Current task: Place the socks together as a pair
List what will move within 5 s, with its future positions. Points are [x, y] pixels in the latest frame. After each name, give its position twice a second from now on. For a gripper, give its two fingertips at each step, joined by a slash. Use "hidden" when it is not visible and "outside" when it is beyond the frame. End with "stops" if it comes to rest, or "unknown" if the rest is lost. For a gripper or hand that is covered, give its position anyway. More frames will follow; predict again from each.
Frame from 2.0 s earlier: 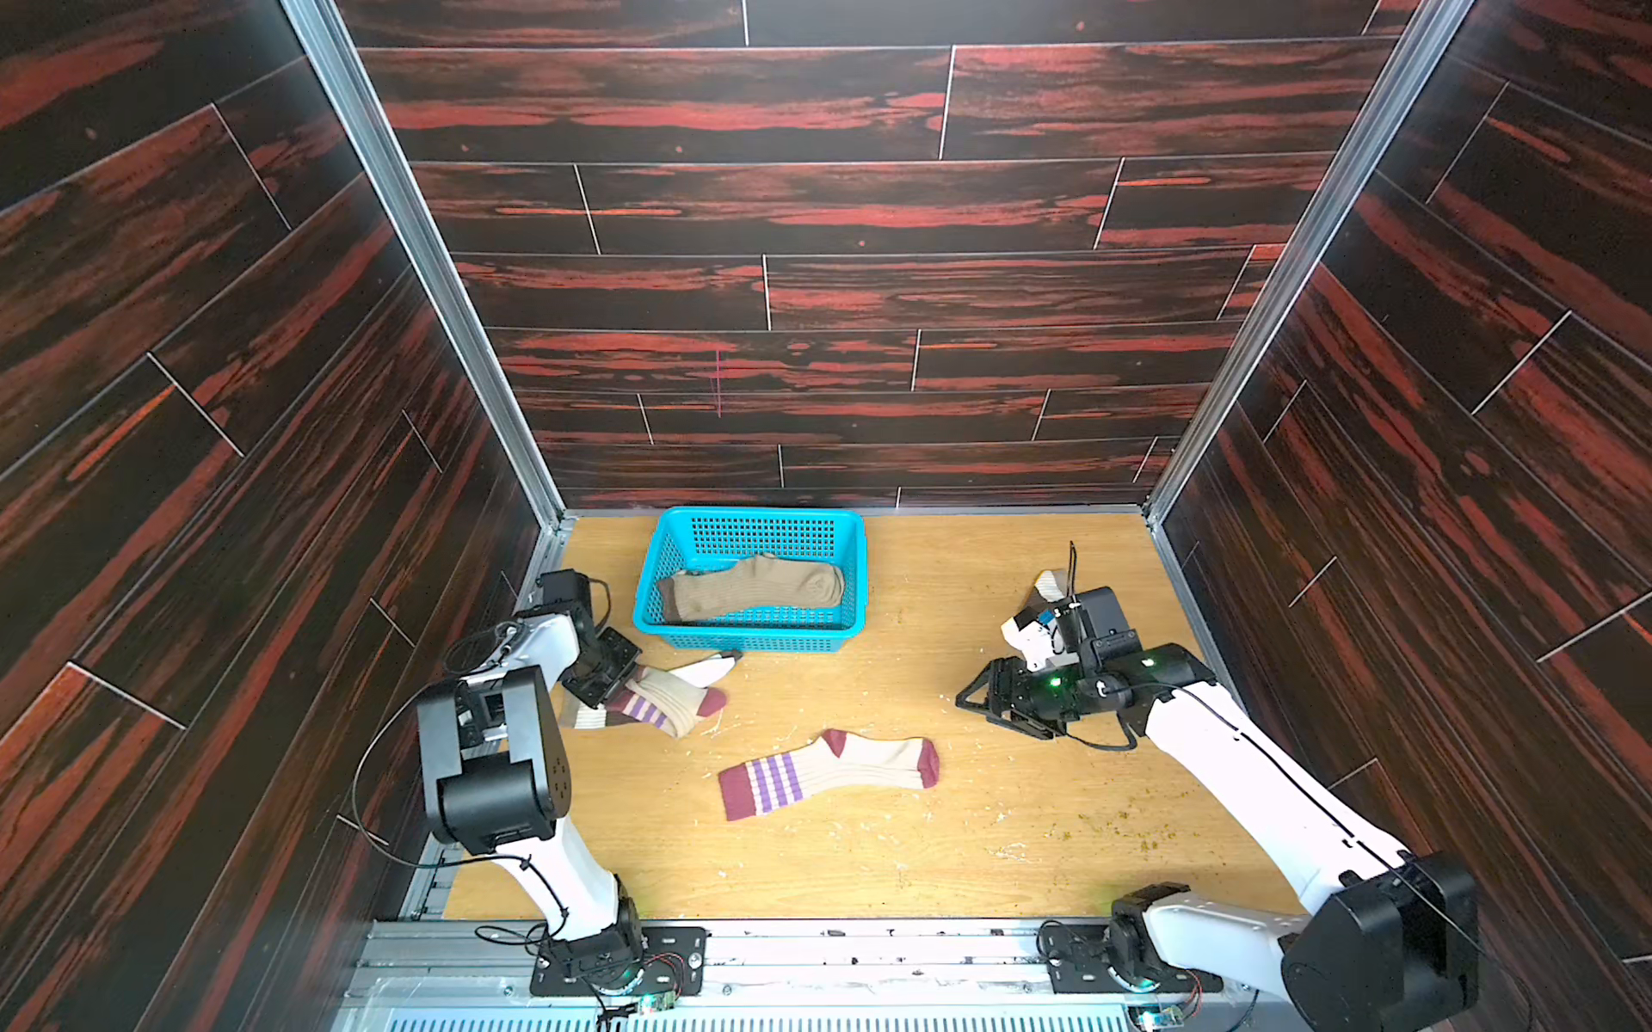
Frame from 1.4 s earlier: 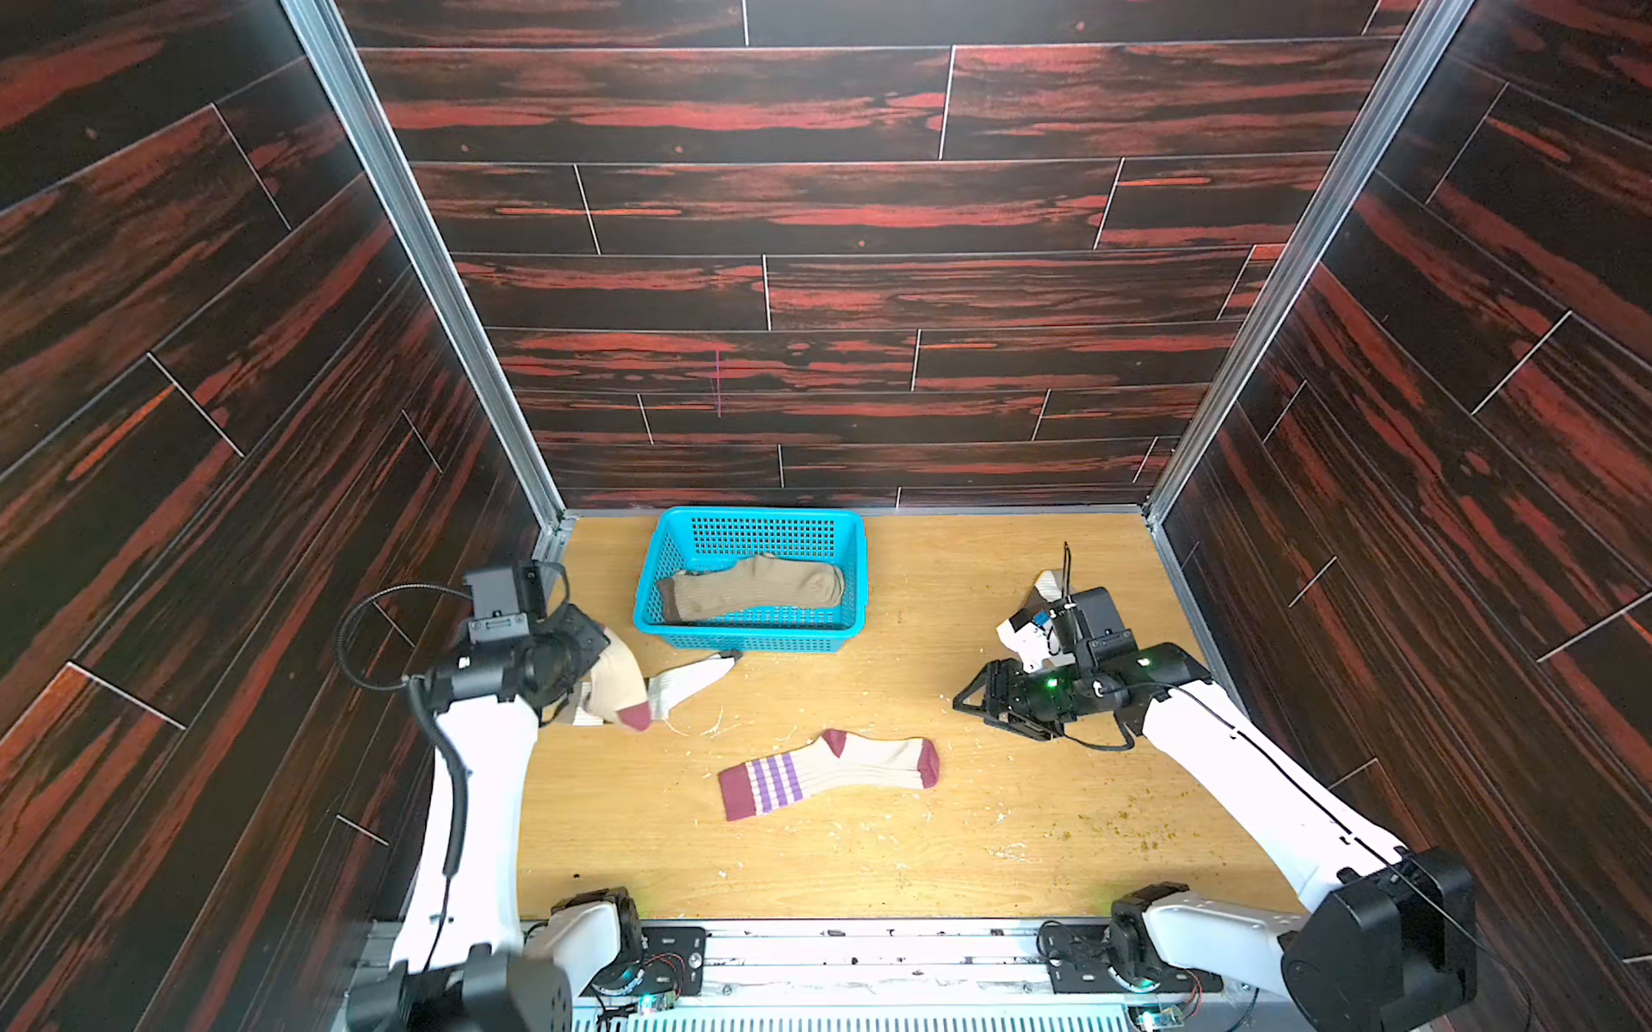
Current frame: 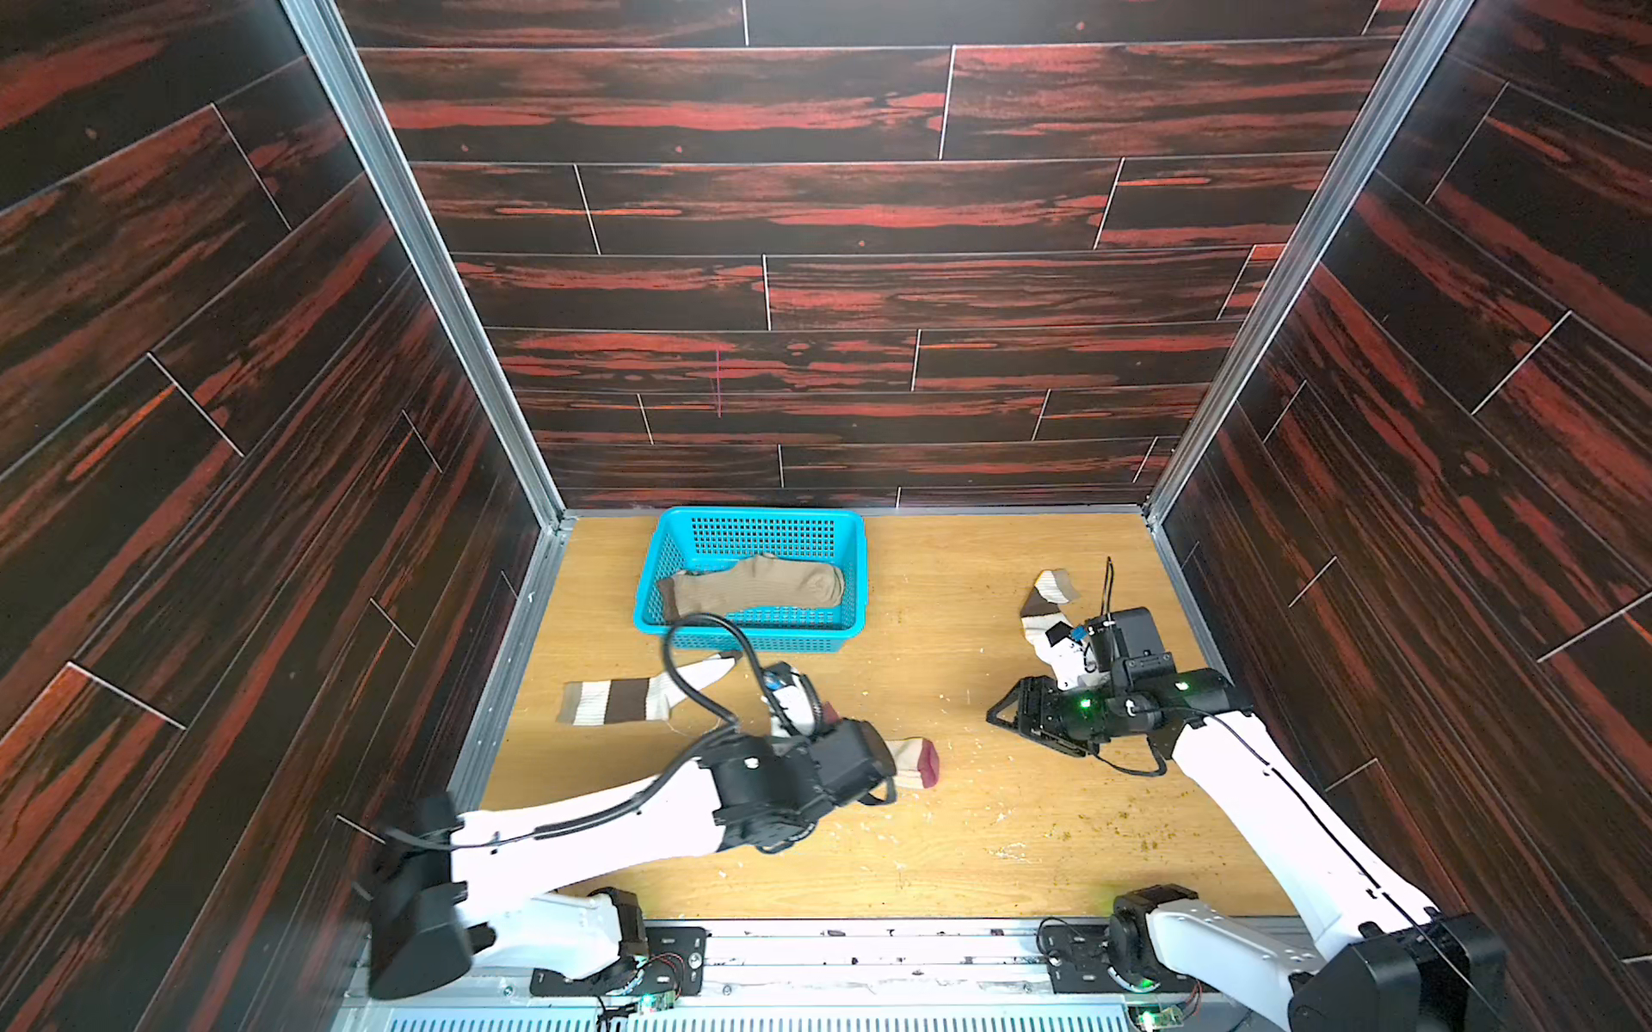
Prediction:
cream sock with purple stripes: [823, 733] [821, 712] [817, 746] [819, 780] [847, 813] [847, 813] [847, 813] [850, 813] [848, 809] [831, 780] [832, 736]
robot's left gripper: [822, 738]/[824, 738] [815, 701]/[817, 700] [898, 782]/[900, 782] [869, 814]/[938, 813] [689, 791]/[748, 752] [716, 842]/[760, 819] [717, 826]/[746, 812] [741, 812]/[742, 812] [738, 812]/[739, 811] [726, 786]/[727, 786] [720, 749]/[721, 749]
robot's right gripper: [988, 717]/[1018, 730] [988, 732]/[1017, 745] [997, 724]/[1026, 737] [1015, 704]/[1045, 724] [936, 811]/[973, 825] [934, 837]/[972, 850] [933, 850]/[970, 864] [927, 849]/[963, 863] [937, 853]/[938, 853] [913, 768]/[914, 768] [925, 715]/[926, 715]

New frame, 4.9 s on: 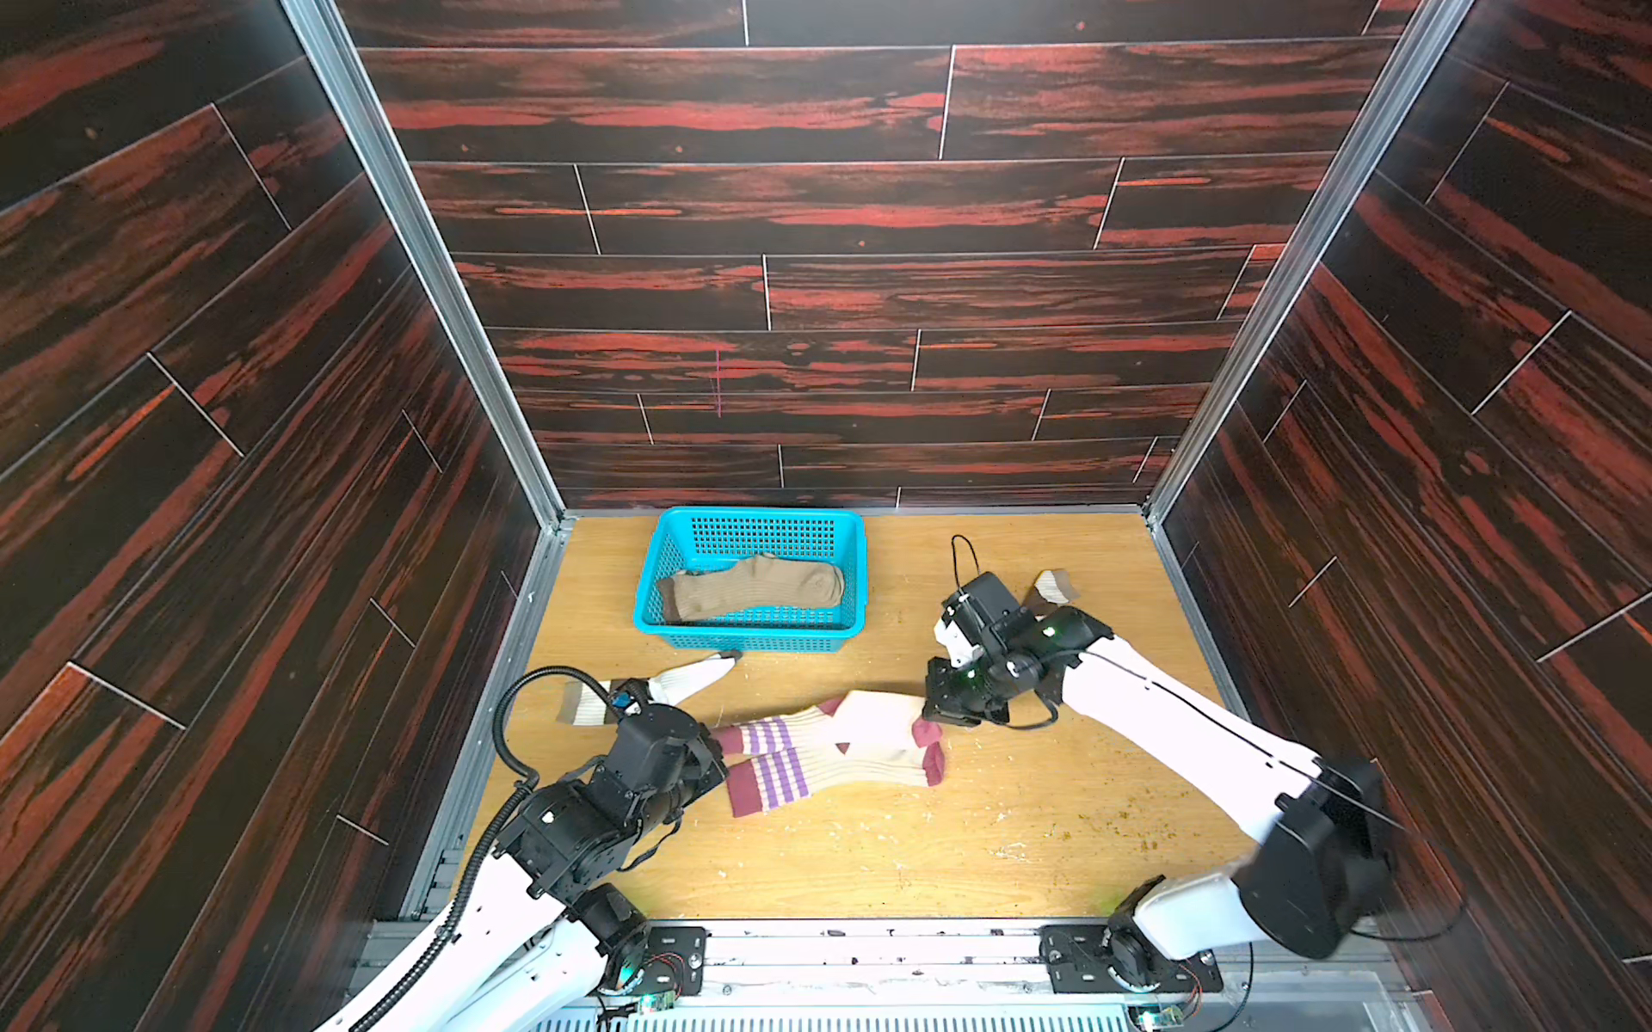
cream sock with purple stripes: [831, 730] [836, 761] [839, 761] [839, 761] [843, 760] [862, 749] [856, 686] [819, 608] [761, 555] [761, 604] [759, 606]
cream sock with purple stripes: [831, 766] [831, 766] [836, 764] [837, 764] [843, 763] [862, 752] [856, 690] [819, 613] [761, 560] [761, 606] [759, 609]
robot's left gripper: [717, 748]/[718, 748] [727, 791]/[728, 791] [719, 819]/[756, 797] [706, 816]/[752, 783] [714, 810]/[756, 776] [768, 782]/[779, 776] [775, 711]/[777, 710] [708, 597]/[709, 596] [669, 582]/[670, 581] [669, 604]/[679, 598] [651, 582]/[689, 555]
robot's right gripper: [925, 715]/[926, 715] [932, 742]/[933, 742] [924, 736]/[950, 741] [929, 745]/[961, 753] [928, 752]/[959, 761] [930, 765]/[940, 769] [926, 716]/[928, 716] [892, 601]/[893, 602] [830, 554]/[832, 555] [831, 574]/[849, 585] [878, 545]/[902, 556]

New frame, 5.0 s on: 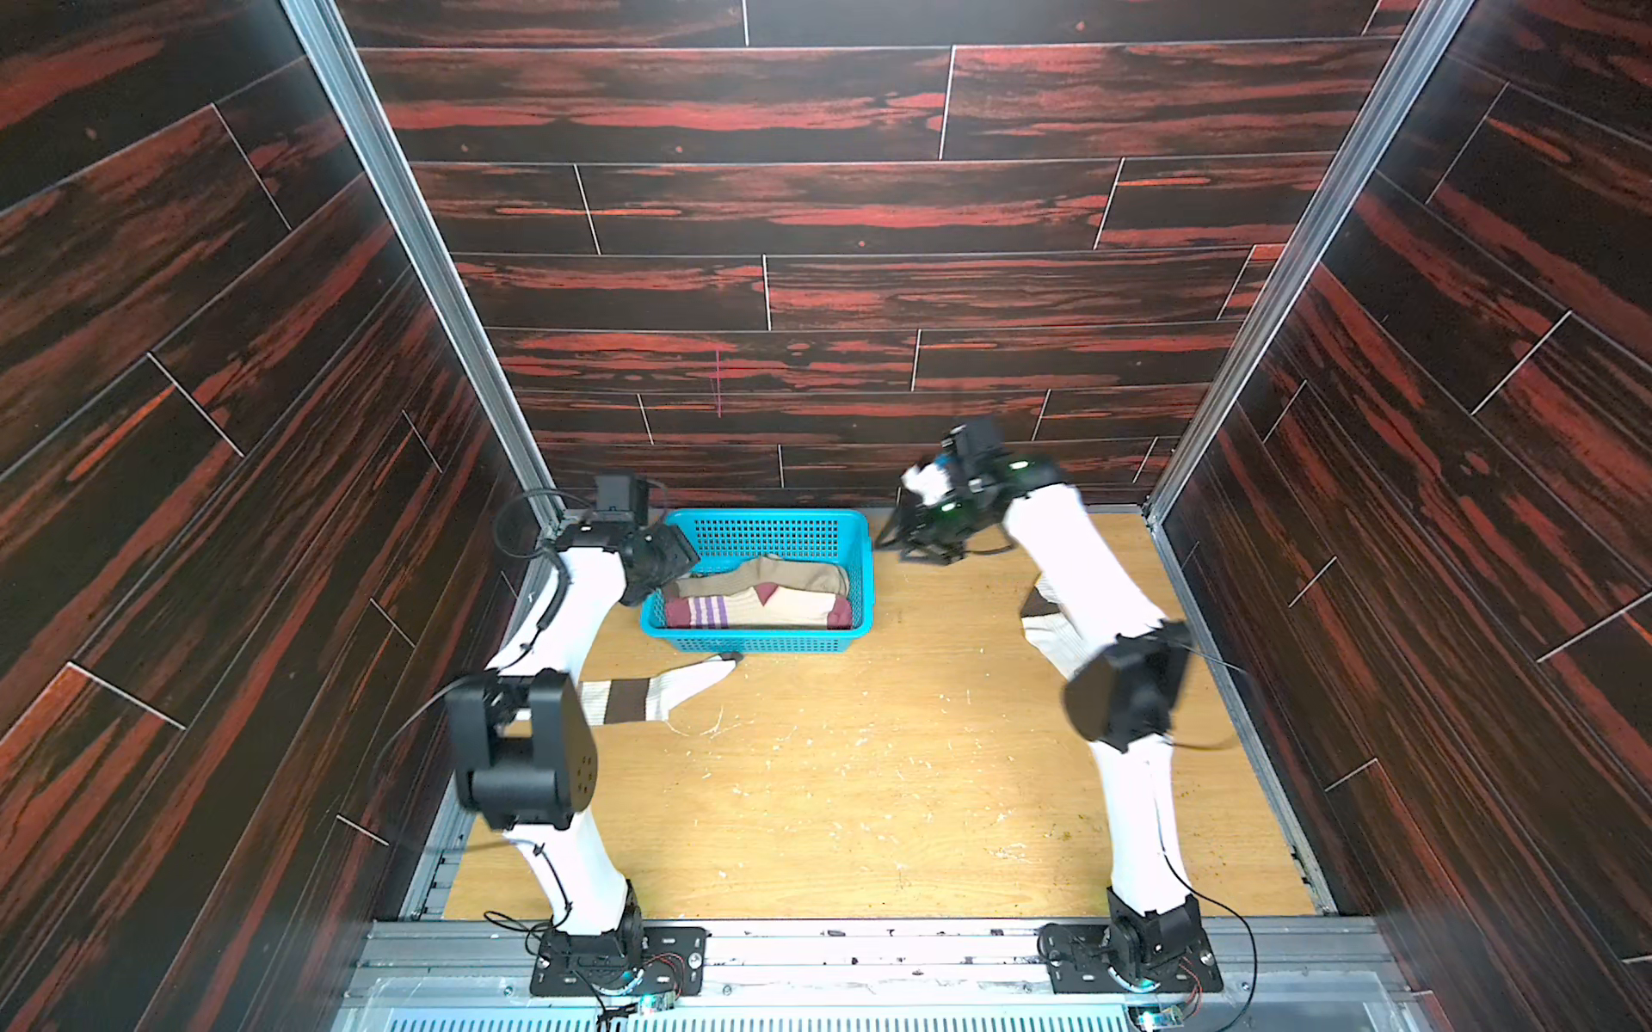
white sock with brown bands: [1066, 637] [1066, 637] [1066, 637] [1066, 637] [1058, 635] [964, 701] [917, 744] [880, 747] [926, 664] [921, 624] [816, 679]
robot's left gripper: [651, 582]/[689, 555] [780, 584]/[833, 575] [783, 646]/[836, 641] [736, 651]/[792, 641] [660, 654]/[718, 634] [638, 639]/[697, 615] [630, 621]/[689, 599] [705, 662]/[759, 652] [761, 685]/[814, 681] [748, 653]/[808, 647] [693, 612]/[759, 603]
robot's right gripper: [878, 545]/[901, 556] [1082, 634]/[1107, 654] [1095, 661]/[1118, 683] [1107, 674]/[1116, 683] [1093, 652]/[1094, 653] [991, 671]/[992, 672] [905, 715]/[906, 716] [883, 704]/[884, 705] [955, 598]/[956, 599] [908, 586]/[908, 588] [892, 621]/[892, 622]

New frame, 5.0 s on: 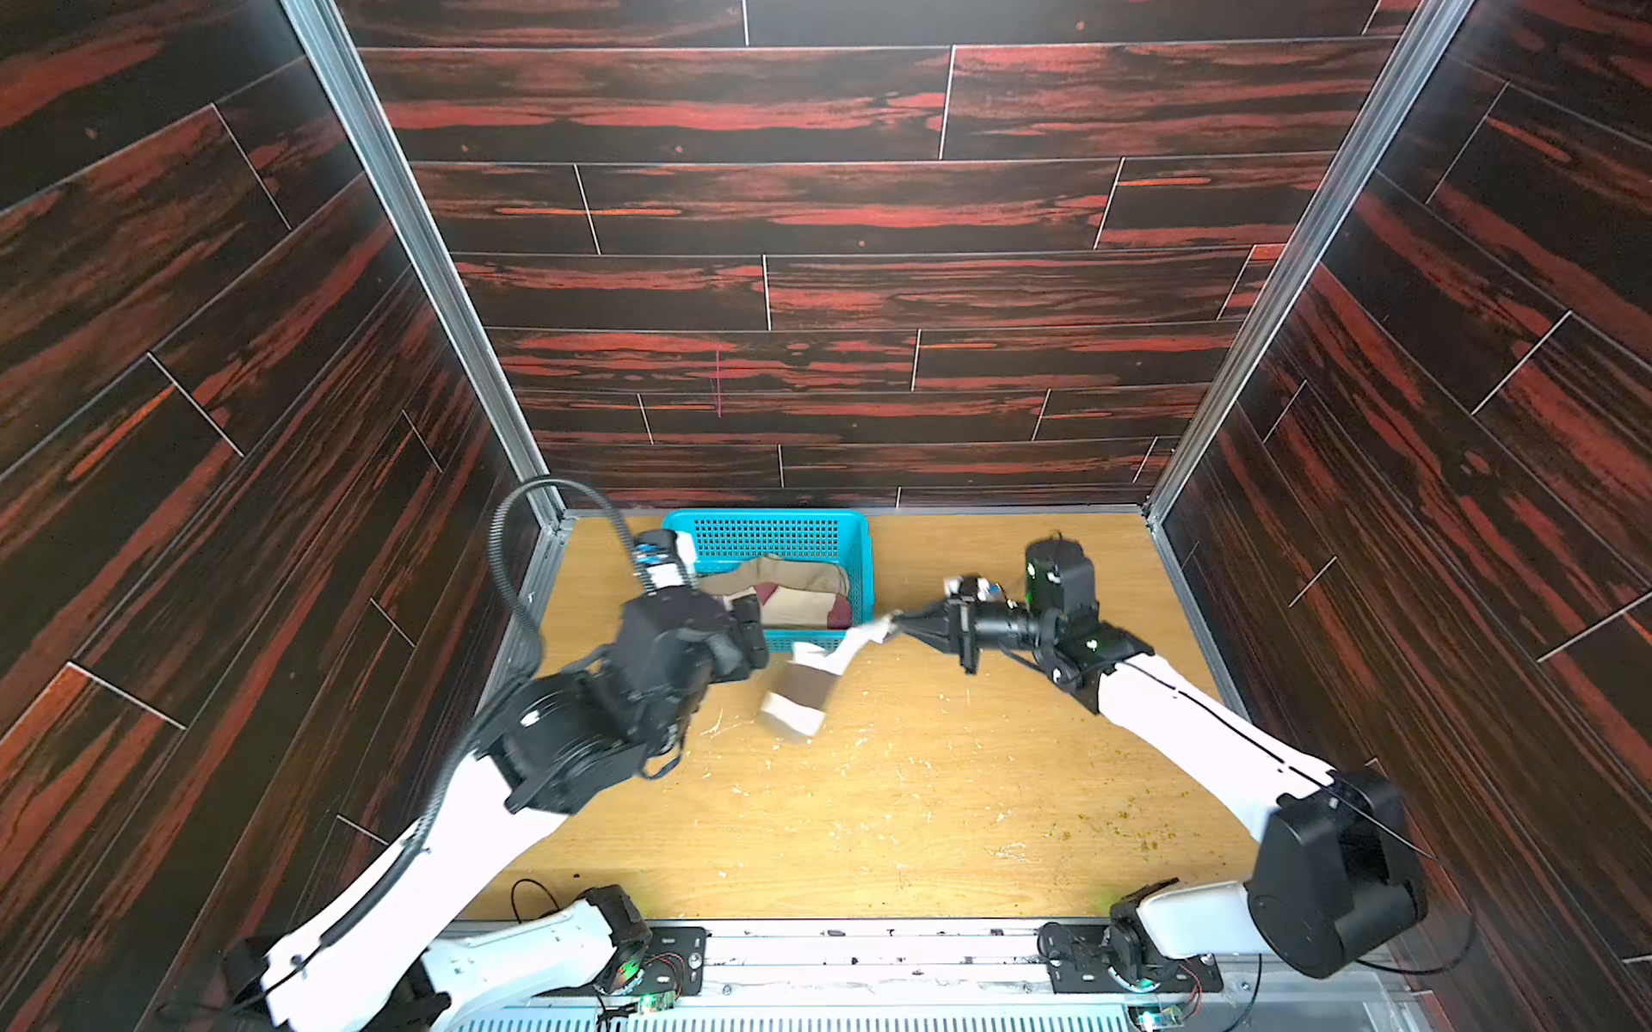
white sock with brown bands: hidden [645, 691] [645, 691] [645, 691] [645, 691] [645, 691] [626, 683] [594, 668] [635, 650] [671, 636] [741, 635]
white sock with brown bands: [816, 679] [906, 686] [926, 677] stops
robot's left gripper: [693, 612]/[759, 603] [814, 656]/[870, 658] [862, 694]/[913, 696] [659, 702]/[712, 667] [550, 754]/[587, 709] [559, 732]/[590, 699] [584, 722]/[587, 719] [554, 635]/[558, 632] [601, 595]/[606, 593] [640, 596]/[645, 593] [747, 608]/[752, 608]
robot's right gripper: [892, 621]/[892, 622] [978, 650]/[978, 655] [1038, 628]/[1037, 668] [1018, 629]/[1037, 668] [965, 658]/[992, 681] [957, 653]/[982, 673] [954, 650]/[978, 671] [954, 647]/[976, 667] [952, 649]/[974, 668] [956, 659]/[978, 677] [958, 669]/[983, 687]

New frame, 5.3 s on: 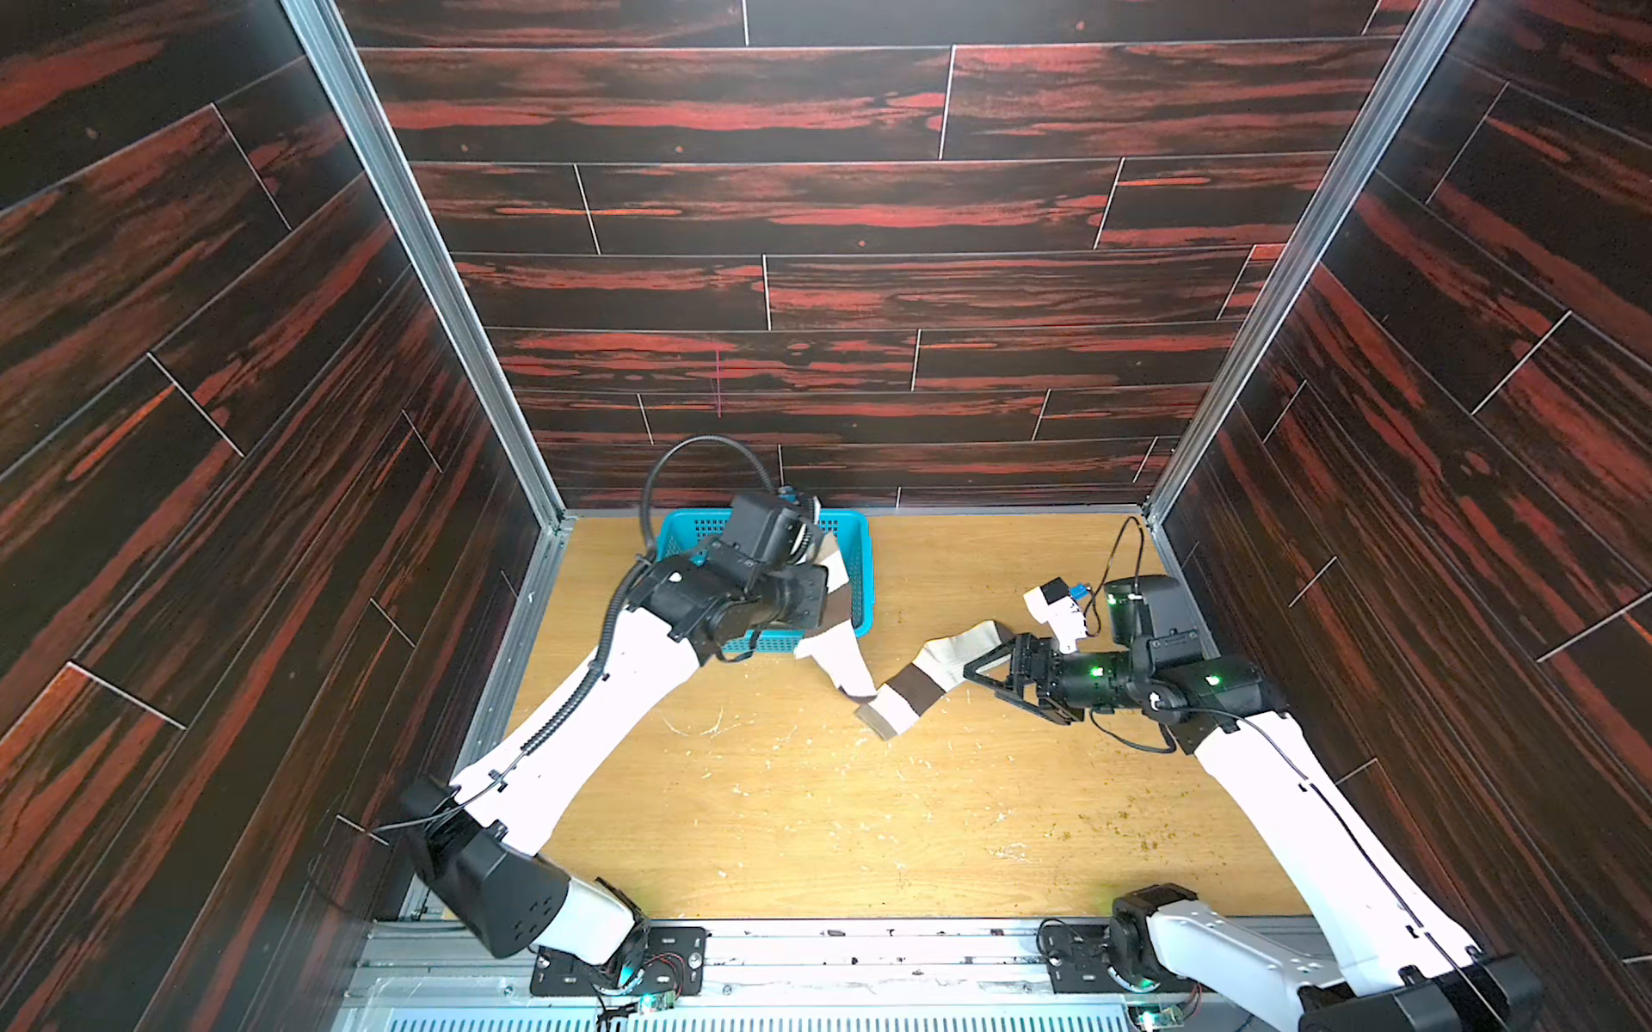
white sock with brown bands: [834, 627] hidden [865, 805] [872, 817] [872, 818] [872, 818] [860, 786] [911, 779] [941, 785] [947, 777] [950, 764]
robot's left gripper: [814, 586]/[819, 587] [867, 730]/[870, 733] [877, 814]/[901, 837] [785, 761]/[831, 763] [719, 752]/[764, 739] [707, 756]/[753, 745] [705, 752]/[748, 743] [810, 760]/[855, 761] [872, 828]/[914, 823] [877, 858]/[913, 847] [872, 818]/[873, 817]
robot's right gripper: [965, 672]/[995, 691] [972, 670]/[1002, 691] [956, 682]/[987, 705] [900, 715]/[932, 725] [842, 732]/[877, 722] [820, 730]/[845, 717] [828, 699]/[829, 699] [969, 705]/[969, 705] [1024, 732]/[1024, 732] [1027, 737]/[1027, 737] [1012, 722]/[1013, 722]

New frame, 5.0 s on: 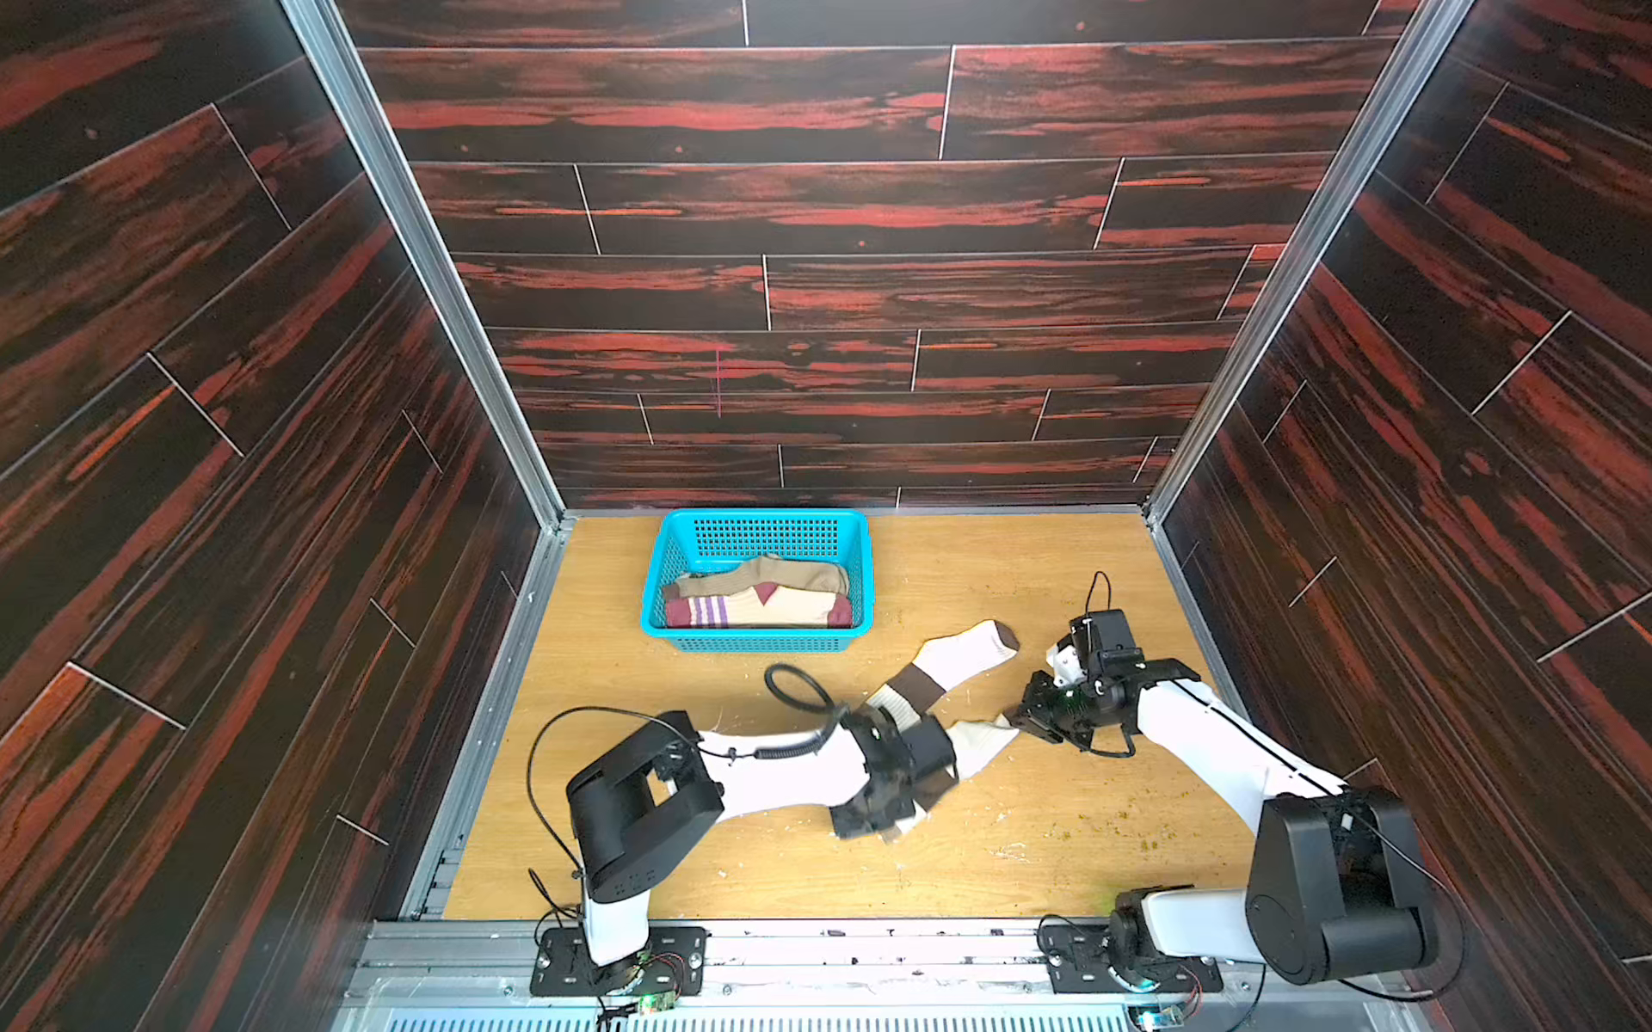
white sock with brown bands: [950, 764] [953, 679] [937, 658] [947, 673] [939, 704] [891, 764] [889, 764] [888, 764] [895, 759] [902, 752] [903, 746]
white sock with brown bands: [934, 673] [934, 673] [934, 673] [947, 679] [939, 712] [888, 769] [887, 769] [885, 769] [894, 763] [902, 755] [903, 751]
robot's left gripper: [872, 817]/[873, 817] [892, 721]/[892, 721] [869, 682]/[869, 682] [874, 718]/[875, 717] [845, 740]/[846, 740] [791, 775]/[792, 775] [784, 789]/[824, 773] [776, 813]/[823, 783] [787, 825]/[816, 806] [818, 800]/[822, 799] [826, 743]/[829, 741]
robot's right gripper: [1012, 721]/[1013, 722] [1004, 629]/[1005, 629] [992, 607]/[992, 607] [1012, 634]/[1012, 634] [1015, 689]/[1016, 690] [970, 760]/[976, 764] [978, 740]/[1005, 757] [967, 743]/[993, 757] [964, 743]/[985, 754] [971, 753]/[973, 755] [961, 708]/[962, 710]

